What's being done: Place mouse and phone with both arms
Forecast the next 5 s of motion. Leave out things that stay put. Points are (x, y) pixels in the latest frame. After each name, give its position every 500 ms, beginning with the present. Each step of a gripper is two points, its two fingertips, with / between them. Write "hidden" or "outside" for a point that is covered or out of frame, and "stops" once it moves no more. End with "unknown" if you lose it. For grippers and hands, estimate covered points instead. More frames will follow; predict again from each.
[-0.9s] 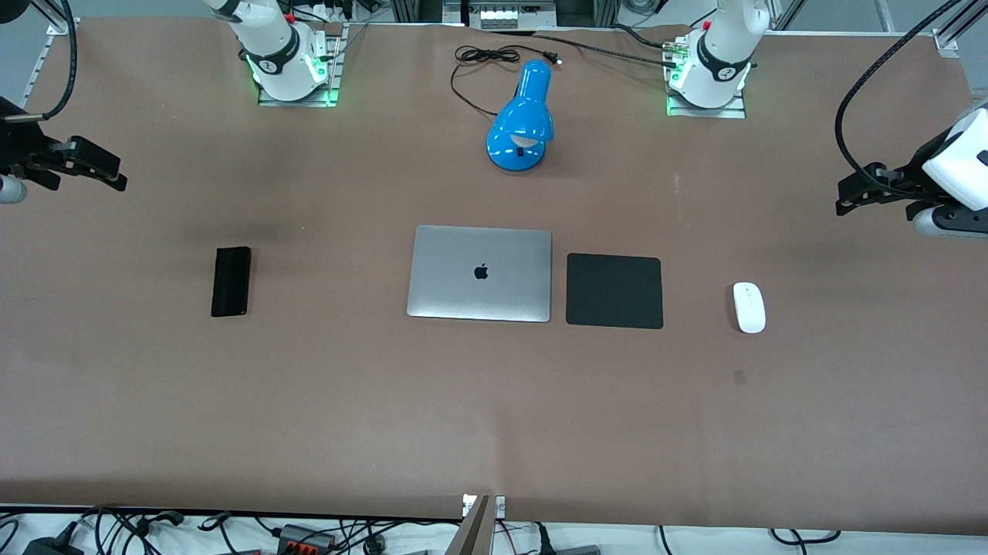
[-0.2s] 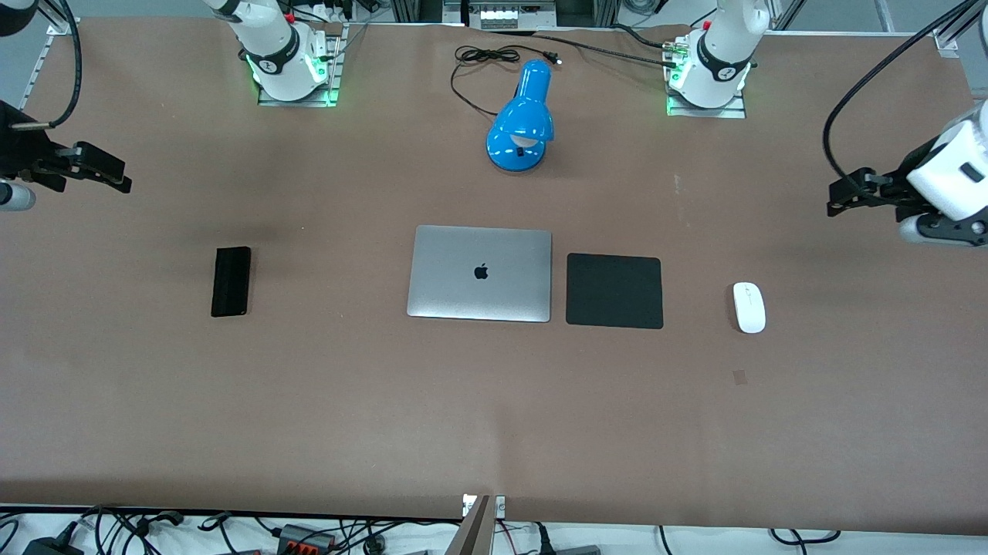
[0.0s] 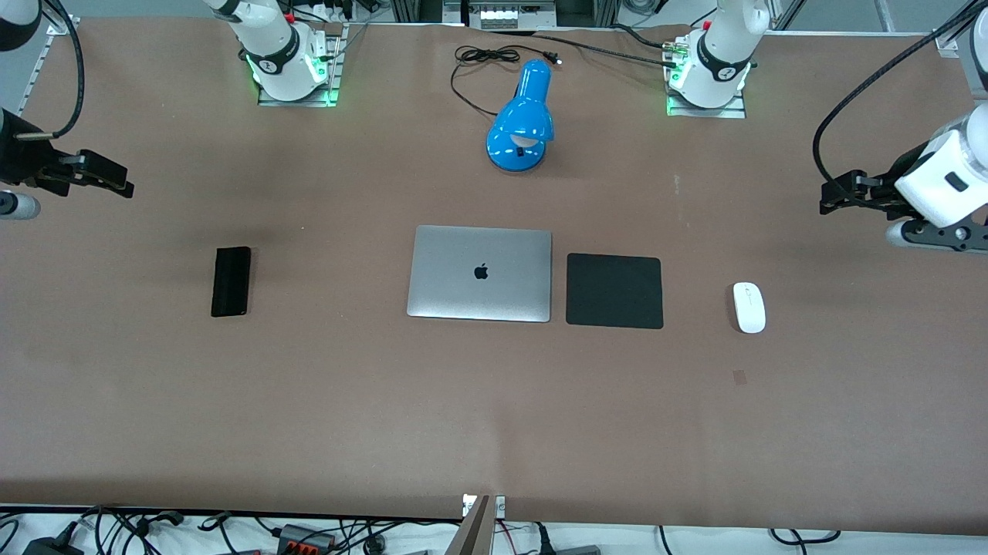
black phone: (232, 281) (232, 281) (232, 281) (232, 281) (232, 281) (232, 281) (232, 281) (240, 282) (267, 287) (319, 279) (361, 272)
white computer mouse: (749, 307) (749, 307) (749, 307) (749, 307) (748, 309) (729, 308) (696, 304) hidden hidden (619, 287) (619, 287)
robot's left gripper: (823, 208)/(884, 214) (777, 260)/(828, 262) (734, 306)/(776, 306) (732, 310)/(772, 310) (732, 310)/(759, 311) (723, 311)/(750, 313) (643, 296)/(670, 296) (605, 287)/(631, 287) (598, 290)/(637, 289) (621, 286)/(666, 285) (722, 275)/(775, 277)
robot's right gripper: (70, 191)/(129, 192) (119, 227)/(170, 228) (155, 265)/(201, 266) (196, 272)/(236, 273) (209, 270)/(247, 271) (212, 269)/(249, 271) (212, 271)/(250, 272) (215, 272)/(247, 272) (237, 279)/(270, 276) (309, 267)/(343, 268) (347, 262)/(379, 268)

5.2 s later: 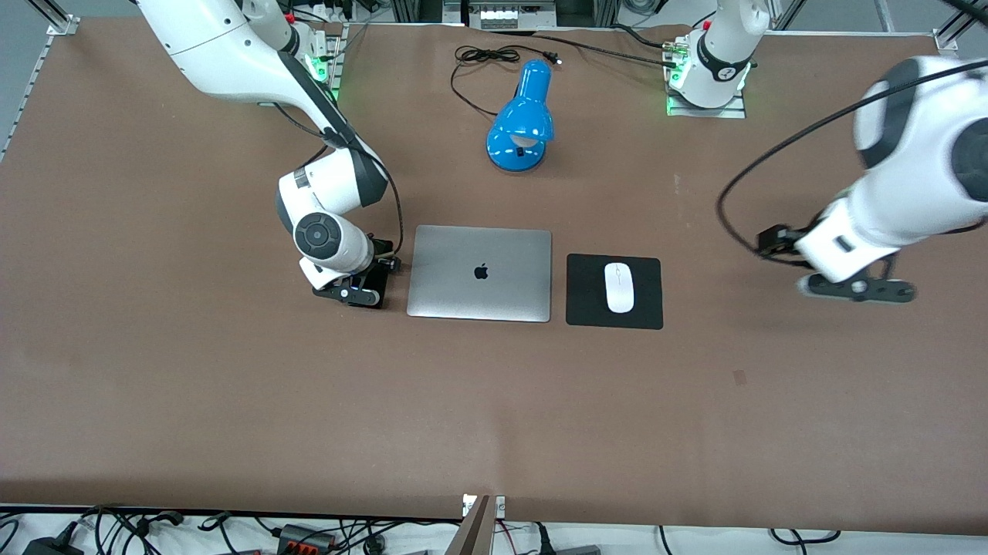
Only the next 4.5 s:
robot's left gripper: (765, 253)/(823, 258) (822, 232)/(881, 241) (853, 204)/(917, 208) (844, 189)/(907, 192) (843, 188)/(906, 191) (840, 186)/(904, 191) (841, 183)/(905, 188) (841, 182)/(905, 186) stops
robot's right gripper: (356, 260)/(387, 266) (357, 259)/(393, 266) (316, 257)/(362, 264) (208, 262)/(262, 271) (72, 271)/(133, 275) (17, 256)/(85, 259) (51, 233)/(114, 234) (53, 222)/(115, 223) stops

